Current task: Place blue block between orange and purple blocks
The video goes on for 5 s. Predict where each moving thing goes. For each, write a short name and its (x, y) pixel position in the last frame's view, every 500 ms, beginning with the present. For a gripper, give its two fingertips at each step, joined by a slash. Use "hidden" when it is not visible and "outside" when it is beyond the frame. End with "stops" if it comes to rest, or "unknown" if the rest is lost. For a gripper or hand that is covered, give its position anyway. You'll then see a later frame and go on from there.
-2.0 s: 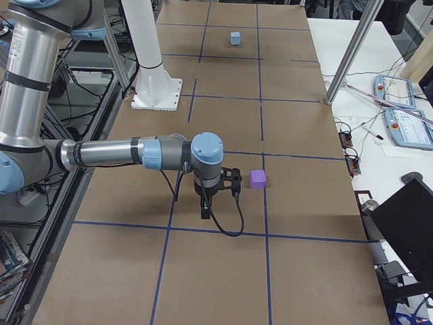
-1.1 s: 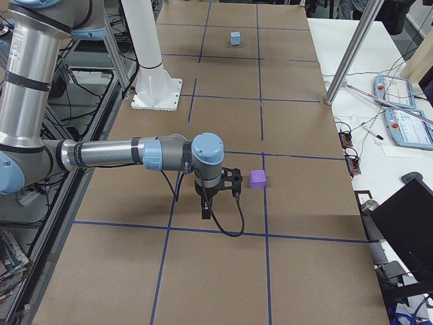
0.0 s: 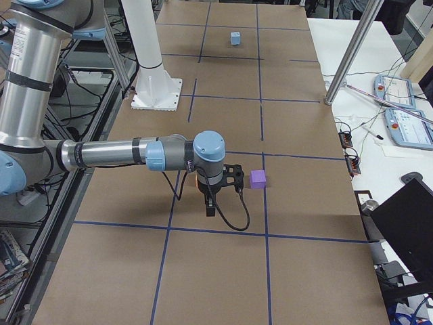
light blue block: (235, 39) (235, 39) (235, 39) (235, 39) (235, 40) (237, 42) (243, 53) (240, 71) (237, 88) (238, 94) (239, 94)
robot's left gripper: outside (233, 3)/(231, 8) (232, 17)/(232, 22) (235, 29)/(237, 36) (234, 36)/(236, 43) (234, 39)/(235, 45) (242, 50)/(241, 54) (238, 71)/(236, 75) (236, 87)/(235, 93) (237, 92)/(236, 97) (238, 93)/(236, 99)

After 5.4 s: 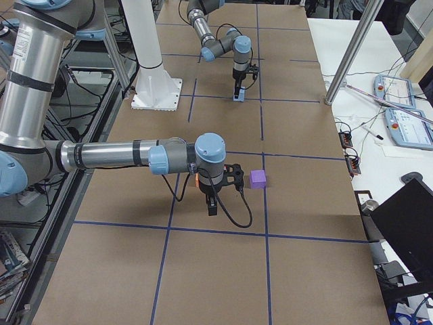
robot's left gripper: (238, 91)/(236, 99) (241, 83)/(240, 92) (240, 58)/(238, 65) (236, 38)/(233, 44) (236, 28)/(232, 35) stops
robot's right gripper: (209, 190)/(212, 212) (214, 179)/(217, 201) (231, 141)/(231, 160) (233, 108)/(232, 124) (232, 87)/(230, 100) (235, 86)/(233, 97) (238, 85)/(237, 95) (237, 89)/(237, 98) (238, 90)/(238, 99) stops

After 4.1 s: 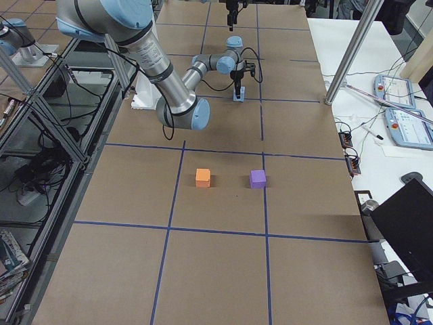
light blue block: (239, 94) (240, 93) (241, 92) (239, 106) (237, 126) (234, 145) (233, 160) (231, 175) stops
robot's right gripper: (238, 90)/(238, 99) (239, 91)/(239, 100) (239, 92)/(239, 98) (243, 95)/(243, 102) (240, 114)/(241, 122) (233, 148)/(234, 157) (230, 164)/(231, 174) (230, 173)/(231, 182) stops

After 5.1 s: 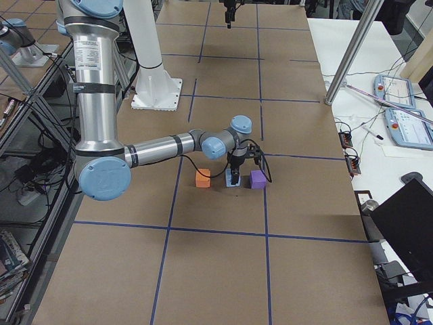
robot's left gripper: (233, 24)/(229, 30) (233, 24)/(229, 30) (233, 20)/(228, 27) (238, 7)/(232, 14) outside/(235, 5) outside/(232, 3) outside/(229, 3) outside/(230, 0) stops
robot's right gripper: (232, 170)/(233, 184) (232, 163)/(233, 178) (231, 164)/(233, 182) (214, 185)/(217, 207) (209, 192)/(212, 214) (212, 194)/(216, 216) (212, 196)/(216, 219) stops

